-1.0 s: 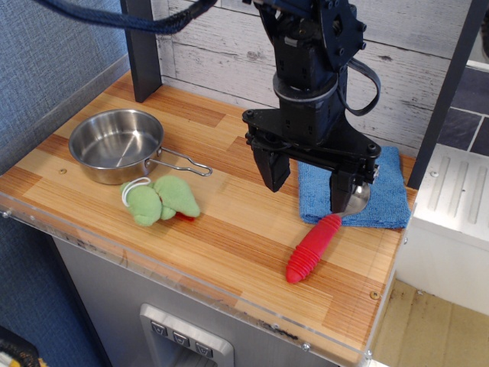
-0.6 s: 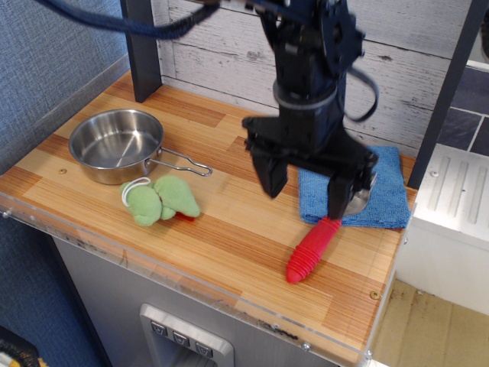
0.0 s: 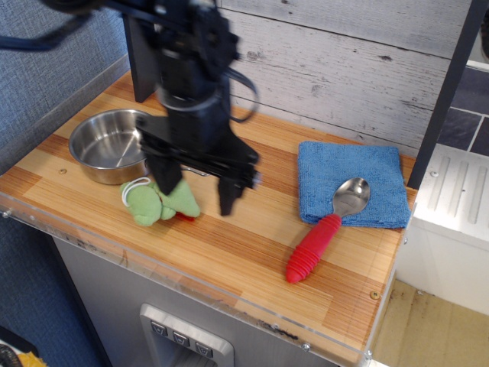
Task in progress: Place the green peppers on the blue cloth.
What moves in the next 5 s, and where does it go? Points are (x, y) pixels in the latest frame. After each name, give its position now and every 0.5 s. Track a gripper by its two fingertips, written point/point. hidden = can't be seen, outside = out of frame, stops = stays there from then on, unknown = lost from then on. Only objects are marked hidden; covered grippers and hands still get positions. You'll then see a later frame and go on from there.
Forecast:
green plush pepper toy: (160, 200) (159, 199) (154, 192) (149, 186) (151, 187) (187, 202) (231, 153) (296, 131) (351, 146) (357, 161) (348, 161)
black robot gripper: (167, 193)/(226, 215) (131, 188)/(185, 210) (119, 200)/(167, 220) (112, 211)/(151, 229) (119, 216)/(148, 229) (154, 233)/(183, 248) (201, 188)/(232, 201) (265, 166)/(298, 177) (319, 180)/(351, 190) (324, 188)/(358, 202) (306, 187)/(359, 206)

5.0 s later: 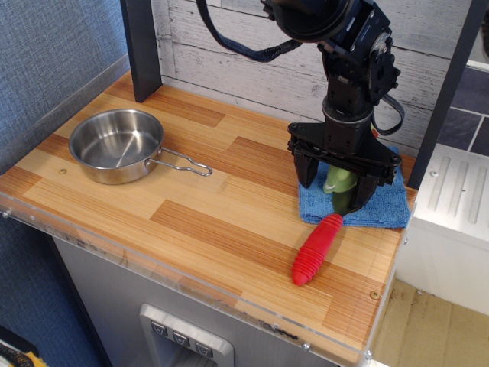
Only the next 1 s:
black robot gripper: (306, 187)/(359, 206) (300, 157)/(359, 175) (295, 128)/(358, 144)

